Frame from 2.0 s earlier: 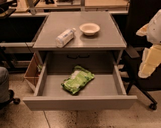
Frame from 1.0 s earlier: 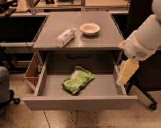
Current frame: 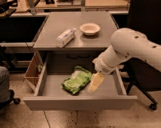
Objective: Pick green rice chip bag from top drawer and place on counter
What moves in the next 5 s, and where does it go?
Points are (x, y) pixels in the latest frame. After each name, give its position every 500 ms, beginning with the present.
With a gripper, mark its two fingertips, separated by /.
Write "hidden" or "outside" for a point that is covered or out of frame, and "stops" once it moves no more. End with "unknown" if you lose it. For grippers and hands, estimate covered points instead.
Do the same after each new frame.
green rice chip bag: (77, 80) (77, 80) (77, 80) (77, 80) (77, 80) (77, 80) (77, 80) (77, 79) (80, 79) (93, 75) (106, 71)
robot gripper: (90, 91)/(93, 62) (85, 90)/(89, 61) (80, 88)/(86, 61) (78, 86)/(84, 61) (74, 88)/(82, 65) (73, 87)/(80, 68) (71, 87)/(79, 71) (74, 84)/(79, 73) (77, 80)/(80, 74) (89, 74)/(92, 69) (101, 68)/(104, 63)

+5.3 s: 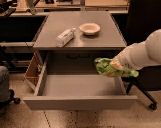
green rice chip bag: (114, 68) (125, 57) (125, 39) (112, 36) (104, 37) (103, 37) (103, 38) (102, 40) (99, 43) (98, 45) (98, 46)
robot gripper: (109, 64)/(112, 60) (120, 52)/(123, 48) (121, 34)/(124, 30) (108, 31)/(111, 28) (100, 32)/(102, 29) (98, 35)/(100, 31) (96, 38)/(100, 30) (96, 43)/(102, 28) (97, 49)/(105, 26) (98, 54)/(108, 25) (100, 54)/(109, 24)

